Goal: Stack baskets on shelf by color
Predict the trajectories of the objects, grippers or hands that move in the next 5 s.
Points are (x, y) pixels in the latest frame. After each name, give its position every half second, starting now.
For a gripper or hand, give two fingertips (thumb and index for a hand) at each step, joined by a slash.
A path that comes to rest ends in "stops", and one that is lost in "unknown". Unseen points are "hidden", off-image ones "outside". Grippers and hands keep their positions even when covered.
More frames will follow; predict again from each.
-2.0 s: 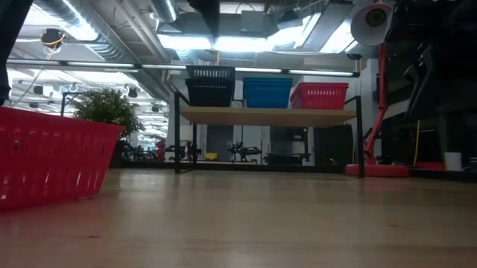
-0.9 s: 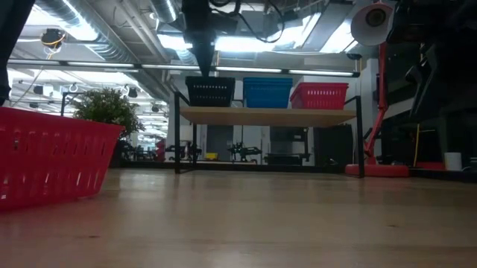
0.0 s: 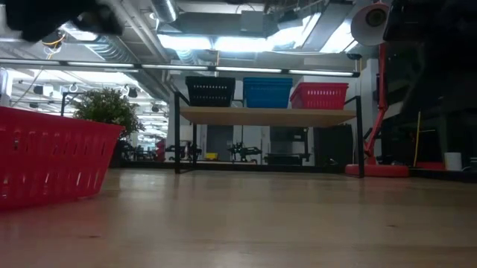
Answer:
red plastic basket: (43, 157) (233, 162) (320, 164) (320, 164) (314, 164) (314, 163) (319, 140) (309, 83) (299, 26) (313, 44) (321, 64)
robot's left gripper: (44, 40)/(36, 33) (231, 142)/(231, 142) (150, 30)/(150, 30) (73, 47)/(73, 47) (73, 90)/(73, 90) (83, 112)/(83, 112) (87, 104)/(87, 104) (93, 73)/(93, 73) (90, 48)/(90, 48) stops
robot's right gripper: (396, 124)/(393, 126) (366, 46)/(363, 53) (409, 19)/(393, 33) (339, 104)/(325, 107) (333, 164)/(320, 161) (316, 179)/(310, 177) (317, 151)/(317, 151) outside (296, 15)/(296, 15) (313, 29)/(313, 29) (330, 58)/(330, 58)

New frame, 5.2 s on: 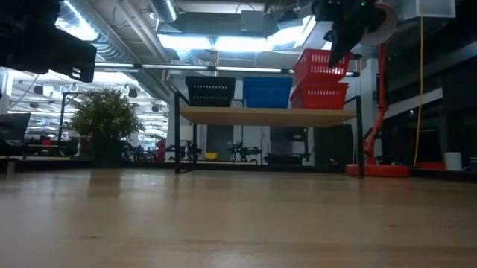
red plastic basket: (321, 69) (318, 78) (319, 81) (320, 92) stops
robot's right gripper: (329, 66)/(329, 66) (322, 75)/(322, 75) (325, 75)/(323, 76) (320, 63)/(318, 65) (316, 57)/(316, 62) (338, 83)/(337, 86) (398, 131)/(390, 137) (411, 91)/(399, 100) (405, 75)/(394, 85) (396, 80)/(387, 89) (396, 80)/(387, 89)

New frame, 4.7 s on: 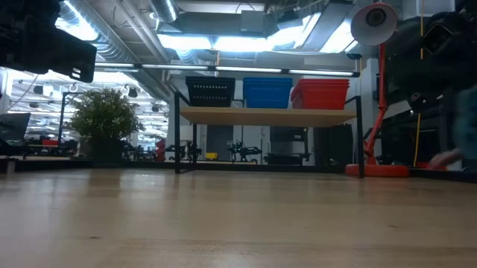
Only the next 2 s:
hand on the left: outside (321, 156)/(323, 162) outside (131, 154)/(130, 159) outside
hand on the right: (431, 162)/(429, 168) (423, 168)/(427, 173) outside outside outside

